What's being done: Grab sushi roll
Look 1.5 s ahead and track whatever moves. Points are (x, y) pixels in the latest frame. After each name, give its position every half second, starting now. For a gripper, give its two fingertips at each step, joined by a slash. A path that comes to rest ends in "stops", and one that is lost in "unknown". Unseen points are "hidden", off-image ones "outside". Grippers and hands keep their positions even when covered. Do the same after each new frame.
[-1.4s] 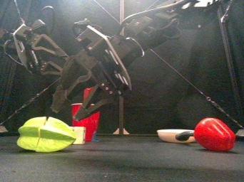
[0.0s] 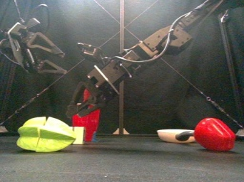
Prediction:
robot's right gripper: (76, 102)/(86, 105) (72, 115)/(82, 118) (71, 122)/(82, 124) (72, 125)/(81, 126)

